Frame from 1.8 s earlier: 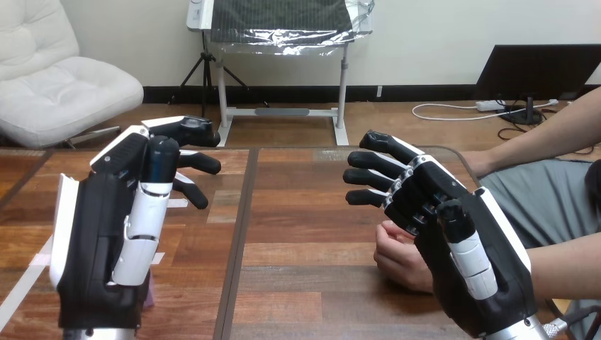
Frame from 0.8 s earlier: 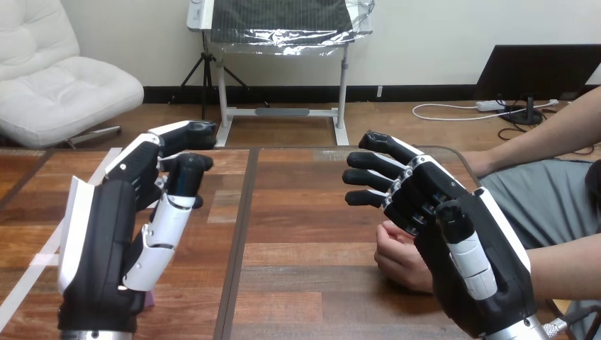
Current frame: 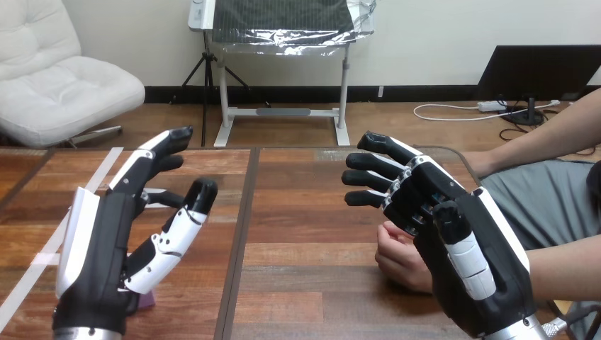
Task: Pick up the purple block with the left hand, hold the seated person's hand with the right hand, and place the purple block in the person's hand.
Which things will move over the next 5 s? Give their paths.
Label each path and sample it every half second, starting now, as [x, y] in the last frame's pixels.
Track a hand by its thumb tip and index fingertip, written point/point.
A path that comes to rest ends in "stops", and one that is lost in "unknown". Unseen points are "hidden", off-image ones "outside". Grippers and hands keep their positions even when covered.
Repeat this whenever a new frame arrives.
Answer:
left robot hand: [208, 181]/[191, 131] [208, 195]/[186, 146] [205, 212]/[181, 162] [193, 232]/[169, 183] [181, 252]/[159, 202] [172, 273]/[152, 217] [163, 294]/[145, 233] [158, 304]/[144, 239] [155, 307]/[144, 240] [155, 308]/[144, 248] [152, 305]/[138, 254]

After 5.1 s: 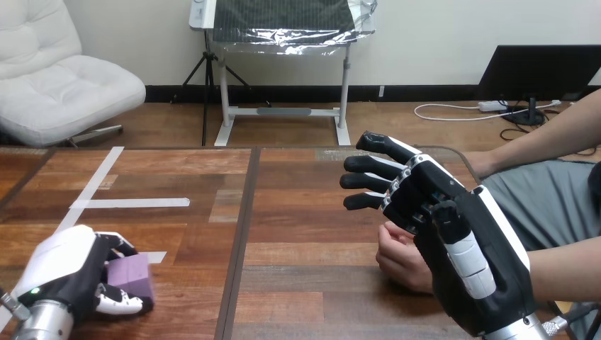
purple block: [131, 281] [131, 279] [132, 278] [137, 273] [161, 252] [180, 220] [192, 190] [199, 178] [202, 180] stops
left robot hand: [151, 304]/[136, 255] [154, 302]/[137, 254] [156, 300]/[137, 253] [163, 294]/[141, 248] [188, 271]/[158, 225] [211, 242]/[178, 192] [228, 214]/[188, 158] [239, 201]/[192, 142] [241, 205]/[193, 144] stops
right robot hand: [444, 205]/[358, 142] [442, 206]/[357, 143] [439, 207]/[357, 144] [435, 207]/[358, 145] [424, 205]/[362, 149] [414, 208]/[372, 150] [418, 203]/[393, 139] [426, 206]/[411, 131] [430, 224]/[422, 147] [446, 246]/[441, 165] [459, 272]/[453, 188]

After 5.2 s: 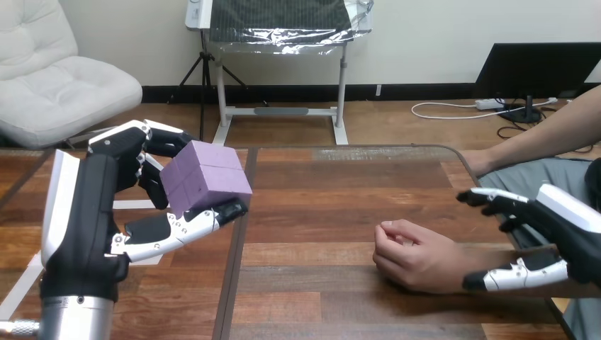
purple block: [206, 180] [205, 179] [201, 178] [201, 178] [201, 178] [202, 178] [200, 176] [201, 176] [203, 177] [210, 179] [219, 181]
left robot hand: [246, 206]/[196, 144] [244, 205]/[194, 143] [240, 204]/[191, 141] [240, 203]/[191, 141] [241, 203]/[191, 141] [242, 202]/[191, 141] [242, 200]/[189, 139] [242, 201]/[190, 140] [243, 202]/[191, 141] [247, 203]/[197, 144] [253, 203]/[207, 150]
right robot hand: [464, 282]/[457, 197] [474, 303]/[461, 214] [482, 315]/[461, 224] [489, 324]/[459, 235] [493, 326]/[461, 242] [494, 327]/[463, 247] [493, 324]/[467, 250] [490, 319]/[469, 250] [487, 314]/[471, 250] [480, 304]/[467, 244] [471, 292]/[459, 233]
person's hand: [381, 224]/[387, 236] [381, 224]/[387, 236] [382, 224]/[388, 236] [383, 225]/[388, 236] [383, 226]/[388, 237] [383, 226]/[388, 238] [382, 226]/[387, 238] [382, 227]/[387, 238] [382, 227]/[387, 238] [379, 221]/[375, 237] [374, 211]/[356, 236]

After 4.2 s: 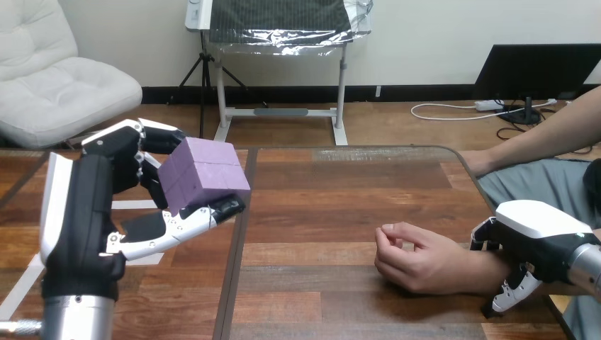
purple block: [204, 178] [213, 179] [223, 181] [233, 183] [242, 184] [247, 180] [258, 176] [277, 170] [302, 165] [314, 163] [315, 165]
left robot hand: [243, 203]/[192, 141] [249, 203]/[201, 147] [255, 203]/[211, 152] [261, 203]/[221, 158] [269, 202]/[231, 159] [273, 197]/[236, 157] [283, 193]/[248, 153] [301, 187]/[268, 148] [326, 183]/[294, 142] [340, 181]/[310, 140] [341, 183]/[311, 142]
right robot hand: [485, 312]/[471, 250] [476, 300]/[464, 239] [467, 287]/[456, 229] [458, 275]/[449, 219] [445, 260]/[435, 202] [437, 252]/[427, 194] [430, 249]/[420, 191] [423, 247]/[412, 190] [414, 244]/[404, 187] [407, 241]/[399, 185] [406, 242]/[398, 187]
person's hand: [382, 227]/[387, 239] [377, 217]/[368, 237] [372, 207]/[348, 235] [367, 197]/[329, 233] [354, 175]/[306, 236] [344, 164]/[293, 235] [336, 160]/[285, 233] [329, 156]/[278, 226] [321, 145]/[281, 209] [315, 140]/[291, 199] [315, 142]/[291, 199]

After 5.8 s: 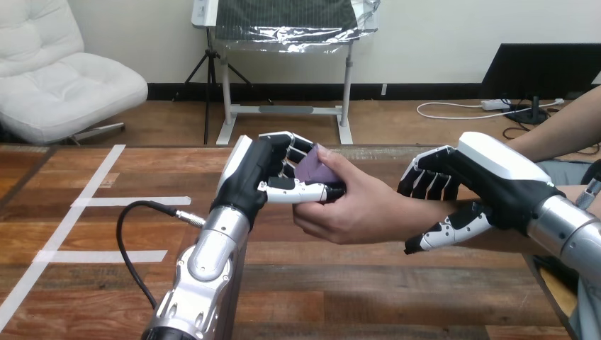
purple block: [319, 172] [321, 174] [322, 169] [323, 169] [323, 167] [323, 168] [323, 168] [328, 171] [332, 175] [337, 178] [338, 178]
left robot hand: [345, 191]/[316, 148] [347, 193]/[324, 152] [350, 180]/[324, 145] [346, 164]/[324, 135] [326, 149]/[325, 127] [303, 147]/[309, 117] [264, 144]/[277, 116] [225, 155]/[252, 114] [185, 165]/[226, 113] [151, 172]/[204, 117] [134, 169]/[197, 118]
right robot hand: [406, 248]/[398, 193] [400, 251]/[395, 191] [391, 241]/[385, 169] [388, 229]/[381, 155] [391, 214]/[383, 144] [391, 208]/[382, 138] [394, 199]/[378, 133] [425, 190]/[384, 119] [456, 181]/[389, 105] [486, 174]/[395, 93] [517, 179]/[408, 84]
person's hand: [318, 148]/[294, 204] [321, 153]/[298, 198] [324, 144]/[293, 180] [326, 144]/[293, 175] [328, 143]/[294, 175] [329, 144]/[294, 175] [330, 145]/[293, 174] [335, 148]/[298, 177] [340, 151]/[302, 181] [344, 154]/[307, 184] [346, 155]/[308, 184]

